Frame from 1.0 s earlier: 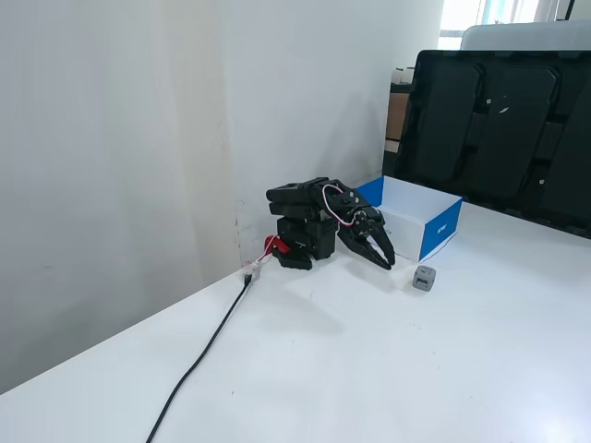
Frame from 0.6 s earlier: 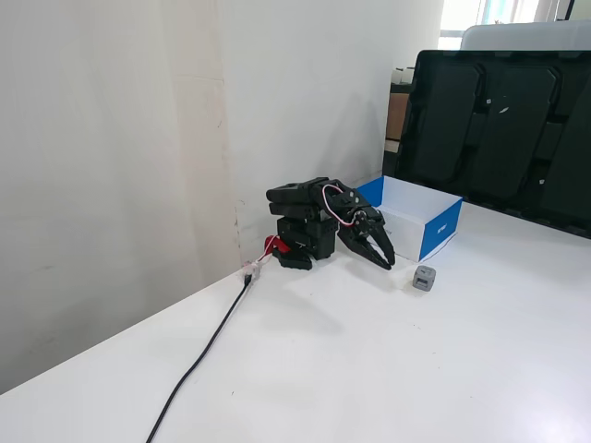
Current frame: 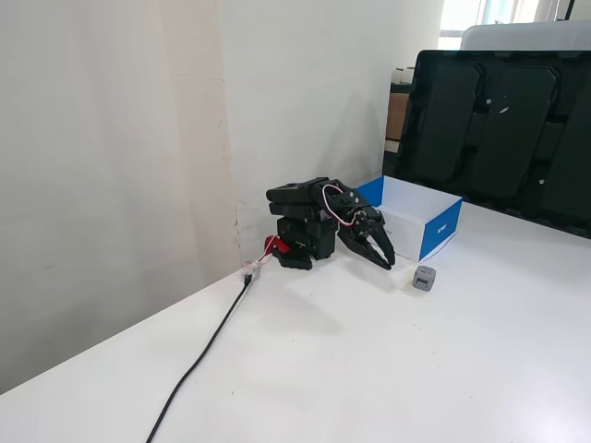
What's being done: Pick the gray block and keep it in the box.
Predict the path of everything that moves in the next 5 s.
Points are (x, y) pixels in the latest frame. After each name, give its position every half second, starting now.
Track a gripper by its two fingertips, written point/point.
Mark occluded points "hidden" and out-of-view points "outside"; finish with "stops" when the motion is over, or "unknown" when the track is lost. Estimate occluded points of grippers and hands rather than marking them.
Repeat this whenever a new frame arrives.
gray block: (424, 278) (424, 278) (424, 278) (424, 278) (424, 278) (424, 278) (422, 277) (415, 270) (407, 238) (398, 206) (393, 186)
black robot gripper: (390, 269)/(393, 264) (390, 269)/(393, 264) (390, 269)/(393, 264) (393, 265)/(398, 259) (398, 252)/(403, 247) (408, 255)/(420, 251) (409, 268)/(444, 261) (404, 274)/(428, 274) (401, 243)/(416, 241) (397, 212)/(405, 209) (397, 201)/(400, 196)

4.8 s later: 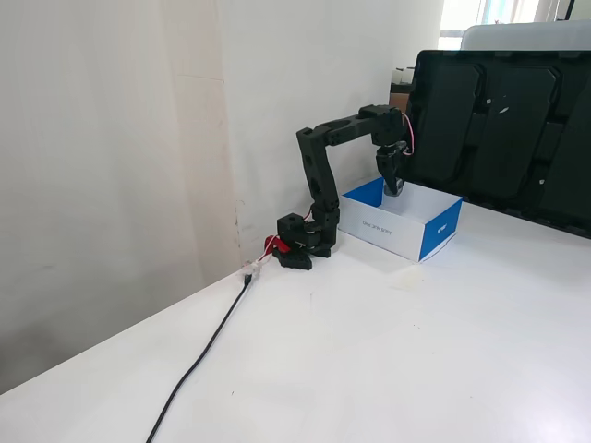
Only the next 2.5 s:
black robot gripper: (395, 194)/(398, 189) (399, 212)/(403, 207) (402, 231)/(407, 225) (404, 253)/(410, 249) (402, 261)/(410, 254) (395, 266)/(400, 261)

